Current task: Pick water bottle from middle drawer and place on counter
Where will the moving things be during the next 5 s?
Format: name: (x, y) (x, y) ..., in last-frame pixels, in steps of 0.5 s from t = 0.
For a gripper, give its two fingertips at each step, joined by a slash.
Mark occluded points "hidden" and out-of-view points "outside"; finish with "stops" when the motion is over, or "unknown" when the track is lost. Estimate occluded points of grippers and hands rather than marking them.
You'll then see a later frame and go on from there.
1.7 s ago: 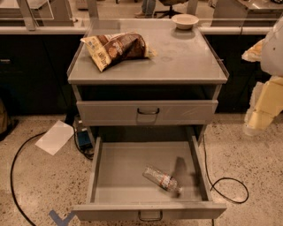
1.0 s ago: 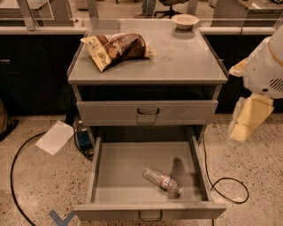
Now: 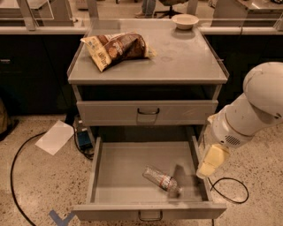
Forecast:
robot gripper with yellow fingers: (201, 176)/(209, 120) (192, 179)/(202, 125) (184, 183)/(195, 131) (176, 187)/(188, 137) (168, 191)/(183, 146) (162, 194)/(179, 152) (158, 199)/(173, 156) (150, 205)/(164, 160) (145, 203)/(160, 161) (143, 198)/(158, 160) (140, 193)/(157, 158)

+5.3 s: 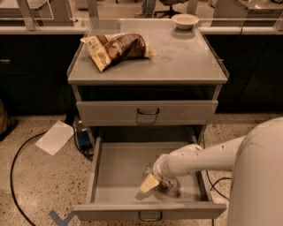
clear plastic water bottle: (162, 181) (162, 181) (162, 181) (162, 181) (162, 181) (161, 182) (161, 182) (160, 178) (156, 168) (151, 153) (150, 147)
robot gripper with yellow fingers: (141, 192)/(159, 158) (139, 189)/(158, 159) (138, 188)/(157, 159) (139, 190)/(157, 162) (142, 188)/(157, 166) (145, 182)/(154, 170) (146, 180)/(153, 170) (144, 176)/(151, 167) (139, 168)/(145, 158) (134, 155)/(139, 144) (131, 149)/(137, 138)

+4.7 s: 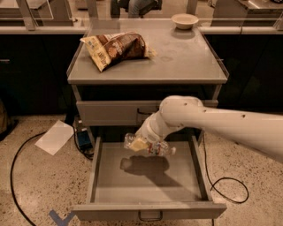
clear plastic water bottle: (149, 145) (150, 147) (154, 140) (161, 120) (167, 100) (171, 86) (171, 79) (170, 53) (172, 33) (177, 32) (178, 39)
robot gripper with yellow fingers: (131, 147)/(137, 136) (132, 150)/(137, 138) (135, 143)/(139, 132) (142, 121)/(146, 108) (149, 100)/(153, 87) (154, 85)/(158, 71) (153, 80)/(157, 65) (151, 55)/(155, 40) (153, 35)/(157, 19) (160, 33)/(163, 18) (162, 40)/(165, 26)

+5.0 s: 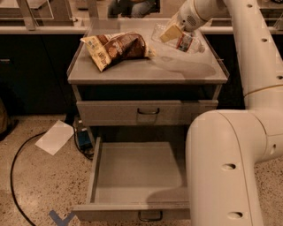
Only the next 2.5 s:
clear plastic water bottle: (178, 39) (175, 49) (173, 58) (172, 64) stops
robot gripper with yellow fingers: (162, 40)/(165, 26) (159, 49)/(163, 36) (157, 59)/(161, 46) (155, 65)/(160, 53) (155, 65)/(160, 53) (155, 72)/(165, 48)

